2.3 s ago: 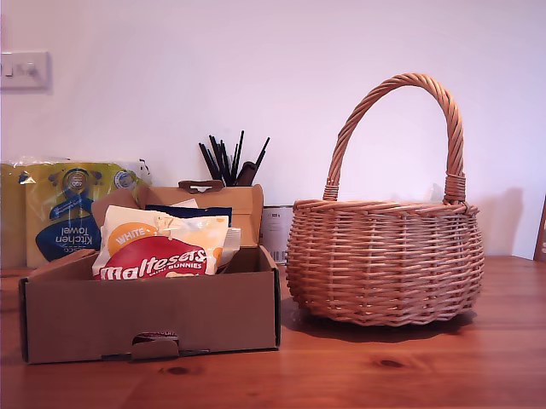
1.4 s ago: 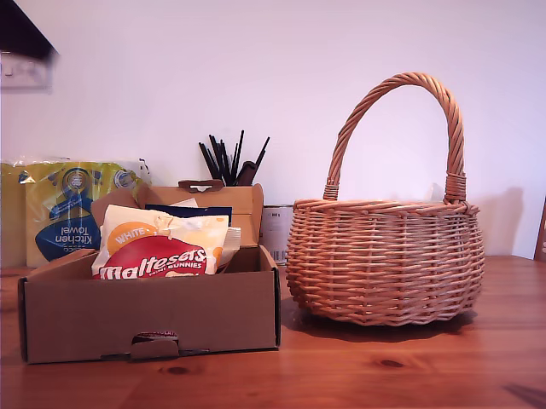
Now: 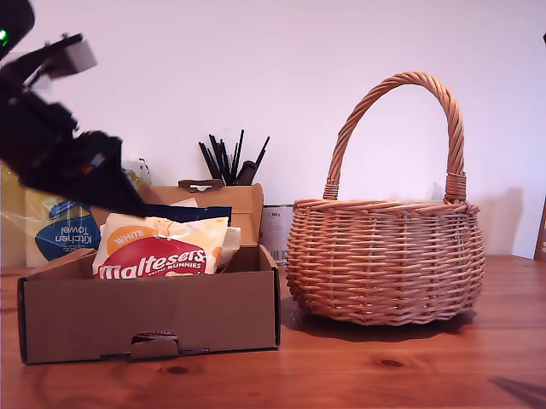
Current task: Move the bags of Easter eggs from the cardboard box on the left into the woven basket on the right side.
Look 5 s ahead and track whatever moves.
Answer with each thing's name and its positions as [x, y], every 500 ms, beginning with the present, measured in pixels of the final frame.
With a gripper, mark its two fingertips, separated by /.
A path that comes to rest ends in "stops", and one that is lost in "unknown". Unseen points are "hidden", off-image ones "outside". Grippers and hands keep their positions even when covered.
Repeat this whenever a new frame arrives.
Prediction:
Maltesers bag: [159, 272] [159, 271] [159, 271] [159, 271] [159, 272] [167, 261] [211, 200] [254, 139] [319, 126] [366, 139] [383, 158]
left gripper: [147, 214]/[141, 213] [155, 226]/[139, 225] [163, 237]/[137, 237] [167, 252]/[141, 251] [167, 272]/[153, 270] [176, 274]/[171, 271] [218, 207]/[213, 204] [260, 139]/[255, 137] [322, 125]/[316, 124] [365, 143]/[358, 142] [383, 166]/[375, 165]

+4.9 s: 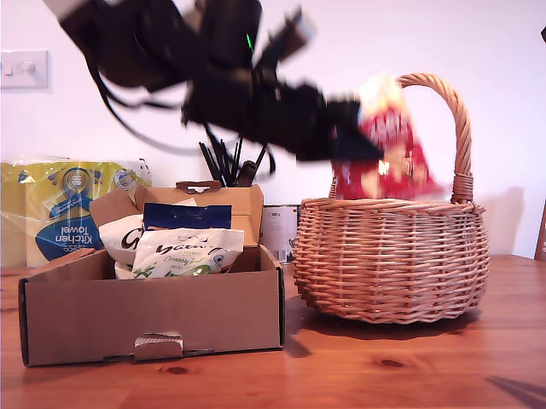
Maltesers bag: [385, 148] [374, 195] [379, 235] [378, 239] [374, 254] stops
blue Terry's bag: [188, 261] [188, 261] [188, 261] [188, 261] [188, 261] [188, 261] [188, 261] [188, 261] [188, 260] [190, 257] [198, 251]
left gripper: [383, 156]/[375, 154] [385, 209]/[373, 207] [393, 187]/[350, 187] [356, 152]/[313, 153] [293, 131]/[271, 124] [184, 173]/[171, 169] [142, 202]/[129, 199] [171, 224]/[152, 221] [168, 250]/[145, 248] [173, 251]/[146, 258] [182, 253]/[155, 262]

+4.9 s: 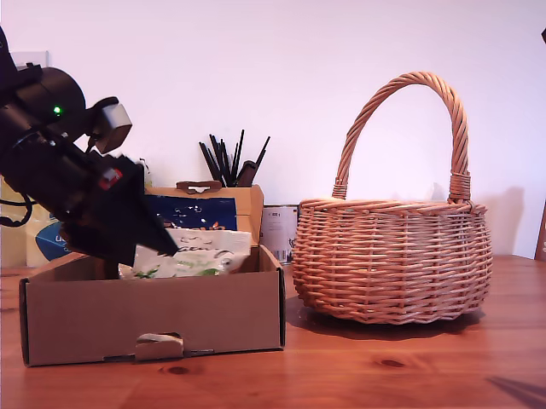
Maltesers bag: [377, 254] [377, 254] [377, 254] [377, 254] [378, 253] [382, 248] [385, 243] hidden hidden hidden hidden
white Galaxy bag: [189, 280] [194, 281] [202, 277] [211, 235] [231, 140] [296, 147] [362, 154] [378, 173] [385, 230] stops
blue Terry's bag: [191, 255] [214, 243] [216, 249] [221, 206] [236, 115] [292, 115] [348, 115] [365, 137] [392, 195] [389, 210] [390, 217]
cardboard box: [156, 282] [158, 283] [168, 283] [177, 282] stops
left gripper: [177, 252]/[147, 265] [196, 256]/[174, 254] [204, 289]/[189, 283] [213, 249]/[207, 245] [235, 158]/[229, 155] [297, 161]/[290, 159] [359, 165]/[351, 163] [376, 181]/[361, 179] [383, 162]/[343, 165] [341, 132]/[311, 136] [197, 137]/[184, 134]

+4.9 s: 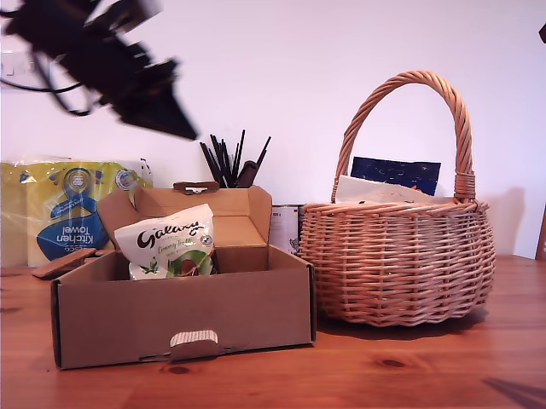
white Galaxy bag: [385, 232] [385, 232] [385, 232] [385, 232] [385, 232] [385, 232] [385, 232] [385, 232] [385, 232] [383, 235] [378, 241]
white Galaxy bag: [168, 257] [168, 257] [168, 257] [168, 257] [169, 258] [175, 251] [184, 232] [193, 213] [298, 139] [374, 105] [369, 155]
left gripper: [197, 137]/[184, 134] [194, 136]/[185, 135] [193, 210]/[183, 206] [189, 217]/[179, 215] [190, 240]/[179, 235] [202, 252]/[191, 244] [208, 243]/[201, 237] [215, 234]/[210, 230] [322, 166]/[316, 163] [399, 136]/[392, 133] [397, 186]/[387, 182]

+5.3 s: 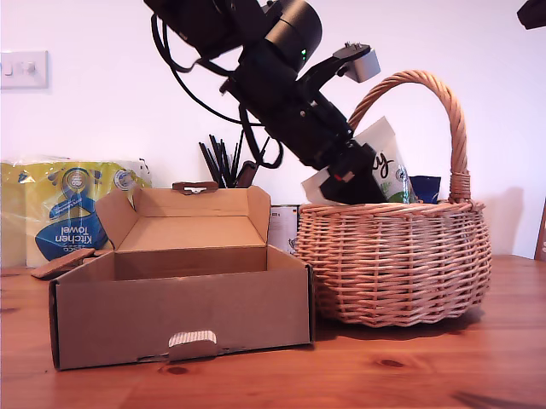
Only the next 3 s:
left gripper: [395, 216]/[384, 211] [367, 119]/[357, 119] [281, 122]/[272, 121] [166, 104]/[157, 104] [73, 89]/[66, 90] outside outside

